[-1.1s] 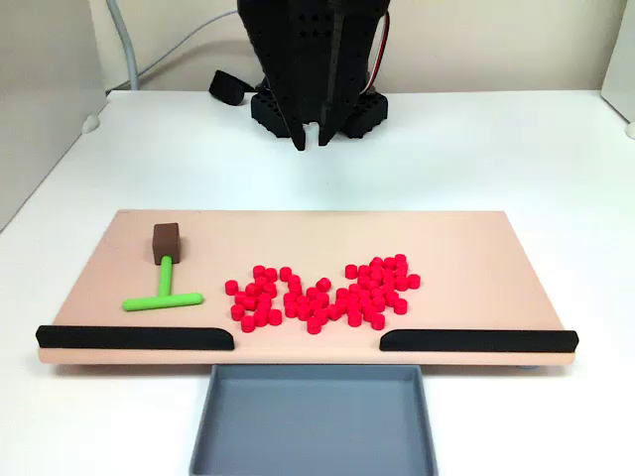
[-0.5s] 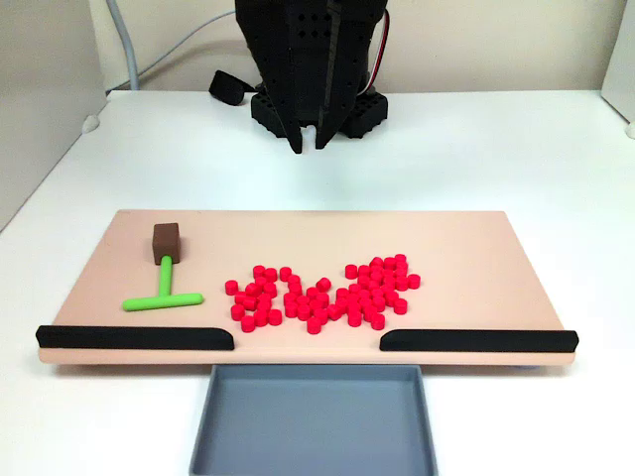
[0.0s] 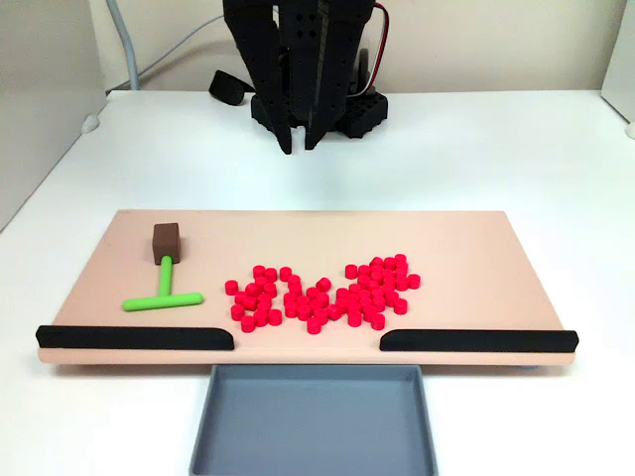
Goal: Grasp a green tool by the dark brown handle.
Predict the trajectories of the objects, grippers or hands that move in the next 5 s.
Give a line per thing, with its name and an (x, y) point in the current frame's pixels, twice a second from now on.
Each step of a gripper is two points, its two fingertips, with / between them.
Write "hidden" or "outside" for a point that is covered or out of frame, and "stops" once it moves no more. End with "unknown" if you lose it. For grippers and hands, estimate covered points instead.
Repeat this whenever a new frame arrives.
gripper: (294, 151)/(294, 151) (303, 156)/(303, 156) (270, 165)/(270, 165) (213, 173)/(213, 173) (162, 190)/(162, 190) (149, 204)/(153, 204) (133, 231)/(193, 228) (136, 241)/(184, 238) (145, 253)/(185, 251) (147, 256)/(184, 254) (144, 254)/(162, 253)

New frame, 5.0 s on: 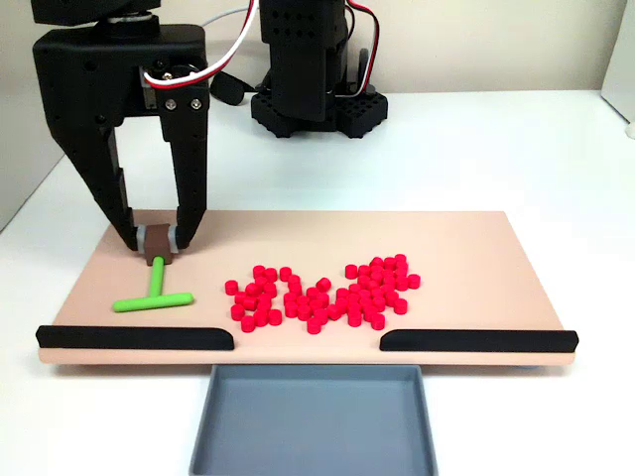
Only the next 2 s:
green tool with brown handle: (156, 269) (168, 245) (242, 170) (299, 148) (309, 146)
gripper: (144, 254)/(162, 253) (158, 232)/(176, 231) (239, 144)/(257, 145) (290, 133)/(307, 134) (307, 134)/(324, 135)

